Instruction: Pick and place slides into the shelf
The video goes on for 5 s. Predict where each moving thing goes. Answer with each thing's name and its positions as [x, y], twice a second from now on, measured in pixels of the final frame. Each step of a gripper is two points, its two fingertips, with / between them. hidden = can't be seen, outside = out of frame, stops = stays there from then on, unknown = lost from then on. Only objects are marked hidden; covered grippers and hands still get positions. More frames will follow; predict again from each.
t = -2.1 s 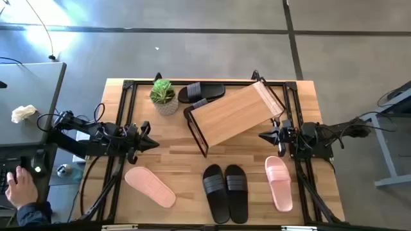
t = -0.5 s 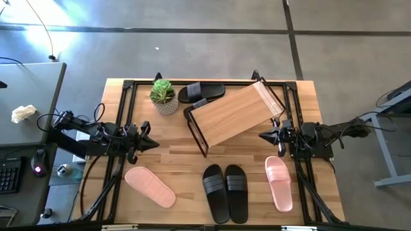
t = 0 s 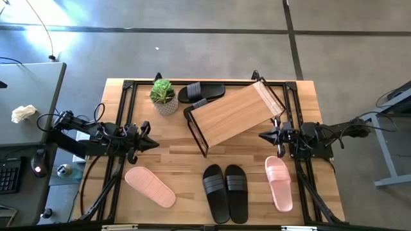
robot's right gripper: [258, 135]/[258, 135] [262, 128]/[262, 128] [302, 120]/[302, 120] [300, 140]/[300, 140] [287, 177]/[283, 174] [263, 184]/[262, 179] [248, 196]/[248, 192] [241, 194]/[242, 186] [237, 190]/[238, 181] [237, 189]/[238, 181] [238, 182]/[239, 179]

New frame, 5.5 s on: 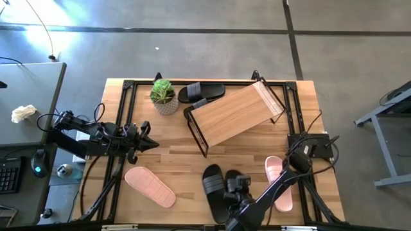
black slide sandal: [236, 198] [236, 213] [236, 185] [232, 144] [236, 107] [244, 102] [235, 116] stops
black slide sandal: [216, 194] [206, 194] stops
robot's right gripper: [238, 189]/[238, 189] [237, 193]/[237, 193] [238, 170]/[238, 170] [232, 127]/[232, 127] [244, 78]/[244, 78] [241, 98]/[241, 98] [234, 105]/[234, 105] [235, 101]/[235, 101] [234, 103]/[234, 103] [233, 104]/[233, 103] [232, 107]/[232, 103]

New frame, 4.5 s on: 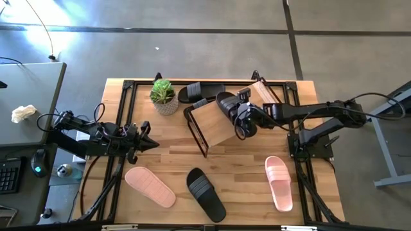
robot's left gripper: [159, 146]/[159, 146] [159, 146]/[159, 146] [159, 146]/[159, 146] [159, 146]/[159, 146] [160, 140]/[160, 140] [139, 115]/[139, 115] [140, 128]/[140, 128] [200, 164]/[200, 164] [202, 187]/[202, 187] [200, 200]/[200, 200] [202, 199]/[204, 202]
robot's right gripper: [233, 104]/[233, 103] [232, 107]/[232, 103] [234, 109]/[233, 103] [243, 119]/[242, 112] [257, 135]/[255, 127] [265, 139]/[262, 132] [264, 135]/[262, 128] [266, 136]/[264, 129] [267, 137]/[266, 130] stops

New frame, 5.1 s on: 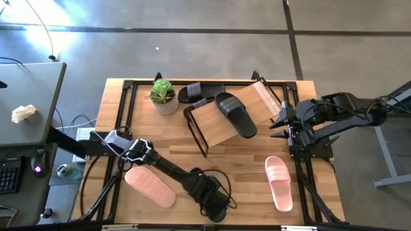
black slide sandal: [206, 194] [204, 193] [204, 193] [205, 191] [202, 183] [198, 180] [197, 181] [197, 186] [201, 211] [210, 208] [228, 164]
robot's left gripper: [201, 197]/[205, 202] [198, 198]/[205, 205] [199, 189]/[204, 193] [199, 183]/[204, 188] [196, 173]/[200, 178] [188, 172]/[192, 177] [188, 173]/[191, 177] [188, 176]/[189, 177] [195, 198]/[195, 199] [223, 227]/[223, 228] [223, 144]/[224, 144]

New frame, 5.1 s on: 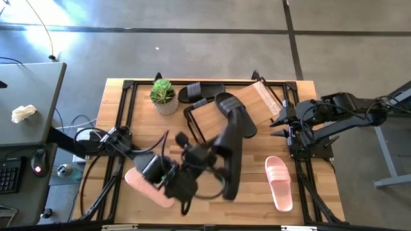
black slide sandal: [232, 155] [228, 123] [232, 115] [242, 125] [229, 124] [217, 116] [216, 116] [216, 119] [216, 122] stops
robot's left gripper: [222, 131]/[222, 131] [219, 99]/[219, 99] [219, 86]/[219, 86] [233, 97]/[233, 97] [209, 110]/[209, 110] [204, 99]/[204, 99] [206, 102]/[206, 102] [207, 106]/[207, 107] [206, 109]/[209, 112] stops
robot's right gripper: [270, 134]/[269, 127] [269, 132]/[269, 125] [268, 129]/[269, 122] [268, 128]/[269, 121] [268, 128]/[269, 121] [268, 128]/[269, 121] [267, 128]/[268, 121] [267, 128]/[268, 121] [267, 128]/[268, 121] [267, 128]/[268, 121] [266, 125]/[266, 117]

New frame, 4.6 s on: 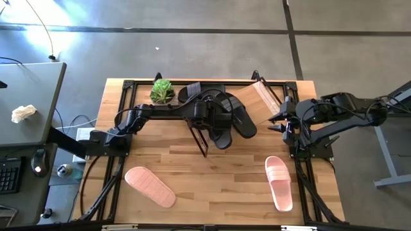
robot's left gripper: [204, 110]/[209, 115] [205, 111]/[210, 115] [209, 112]/[214, 117] [208, 109]/[218, 117] [208, 109]/[219, 117] [204, 120]/[212, 130] [204, 125]/[211, 133] stops
robot's right gripper: [267, 128]/[268, 121] [265, 125]/[264, 117] [256, 121]/[255, 114] [254, 122]/[253, 114] [246, 118]/[245, 111] [239, 111]/[238, 104] [239, 103]/[239, 102] [240, 102]/[240, 102] [238, 105]/[239, 103] [239, 106]/[240, 100] [258, 114]/[259, 108]

